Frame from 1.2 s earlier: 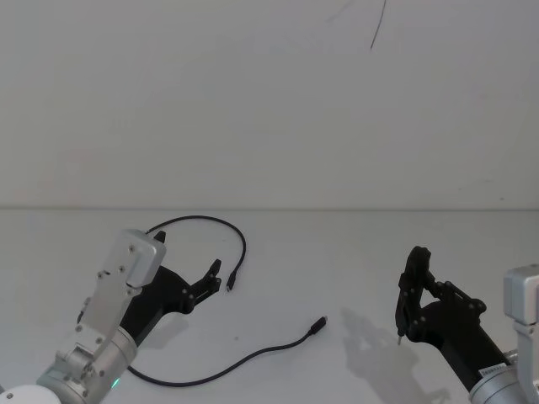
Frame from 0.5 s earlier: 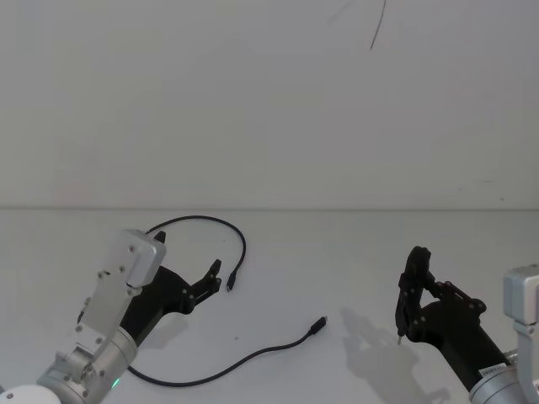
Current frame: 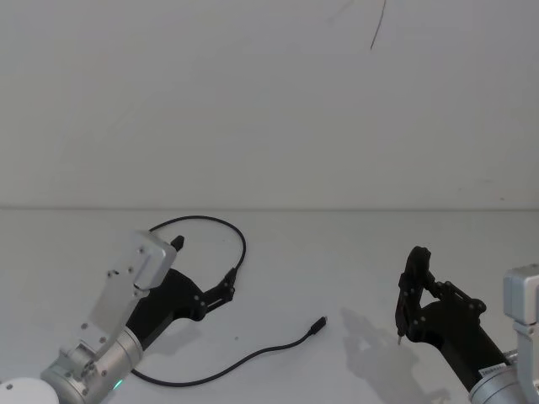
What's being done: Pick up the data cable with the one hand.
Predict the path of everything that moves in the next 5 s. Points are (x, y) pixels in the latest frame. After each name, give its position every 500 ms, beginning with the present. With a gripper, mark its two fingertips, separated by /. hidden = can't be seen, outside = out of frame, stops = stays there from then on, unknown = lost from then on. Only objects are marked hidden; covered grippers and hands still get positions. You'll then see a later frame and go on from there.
black electric screwdriver: (412, 291) (412, 291) (412, 291) (412, 291) (412, 291) (412, 291) (412, 291) (412, 291) (412, 291) (412, 291) (397, 276)
robot's left gripper: (187, 240)/(236, 273) (217, 257)/(259, 298) (244, 298)/(276, 346) (253, 325)/(281, 374) (260, 333)/(288, 382) (265, 343)/(290, 382) (271, 353)/(282, 371) (272, 360)/(274, 364) (266, 349)/(268, 353) (253, 342)/(255, 346) (248, 339)/(250, 343)
robot's right gripper: (405, 278)/(421, 275) (405, 278)/(421, 274) (405, 278)/(421, 275) (405, 278)/(421, 274) (405, 278)/(421, 275) (405, 278)/(421, 274) (405, 278)/(421, 275) (405, 278)/(421, 274) (405, 278)/(421, 275) (405, 278)/(421, 275) (396, 268)/(411, 265)

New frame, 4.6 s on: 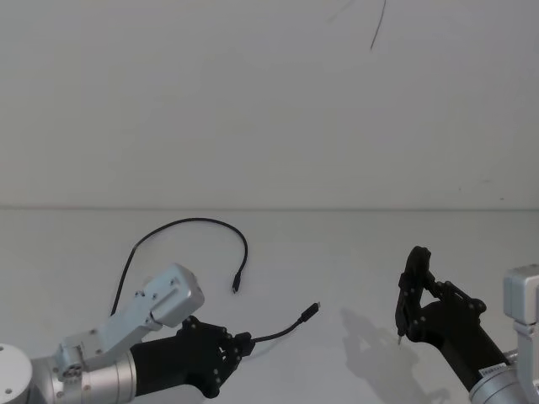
black electric screwdriver: (412, 291) (393, 272) (381, 259) (372, 253) (360, 252) (351, 251) (346, 251) (341, 252) (344, 251) (346, 250) (340, 254)
robot's right gripper: (405, 278)/(421, 275) (391, 262)/(406, 259) (375, 243)/(390, 240) (371, 239)/(386, 236) (357, 237)/(371, 235) (347, 237)/(361, 235) (343, 235)/(357, 233) (338, 238)/(352, 235) (341, 237)/(355, 234) (345, 235)/(359, 232) (337, 240)/(351, 237)

